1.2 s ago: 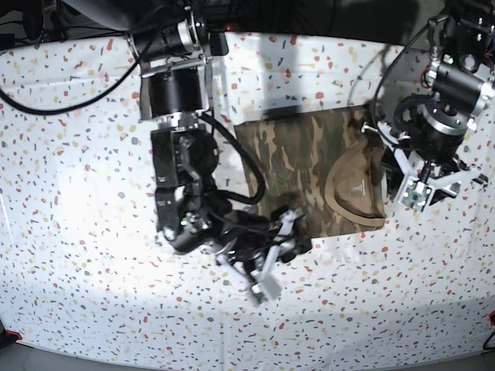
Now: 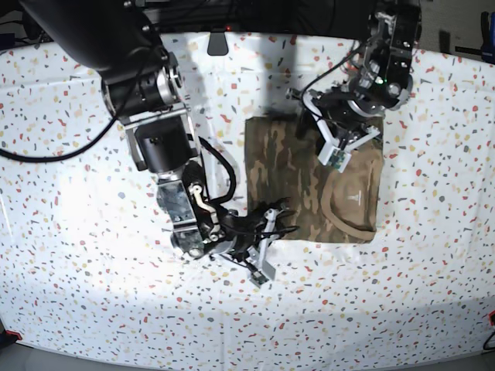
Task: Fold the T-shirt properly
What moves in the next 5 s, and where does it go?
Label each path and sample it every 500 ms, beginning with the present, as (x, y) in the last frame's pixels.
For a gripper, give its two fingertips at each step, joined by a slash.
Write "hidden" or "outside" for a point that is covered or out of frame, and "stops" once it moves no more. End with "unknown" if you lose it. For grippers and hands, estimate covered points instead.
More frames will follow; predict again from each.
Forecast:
camouflage T-shirt: (313, 179) (319, 180) (302, 179) (291, 181) stops
robot's left gripper: (324, 139)/(308, 131) (372, 154)/(356, 146) (351, 168)/(335, 158) (341, 190)/(324, 181) (373, 270)/(351, 263) (432, 167)/(412, 163) (452, 54)/(434, 46) outside outside outside outside
robot's right gripper: (291, 236)/(280, 244) (271, 176)/(261, 185) (289, 132)/(278, 143) (320, 125)/(310, 137) (262, 213)/(247, 225) (148, 171)/(132, 179) (86, 44)/(71, 50) outside outside outside outside

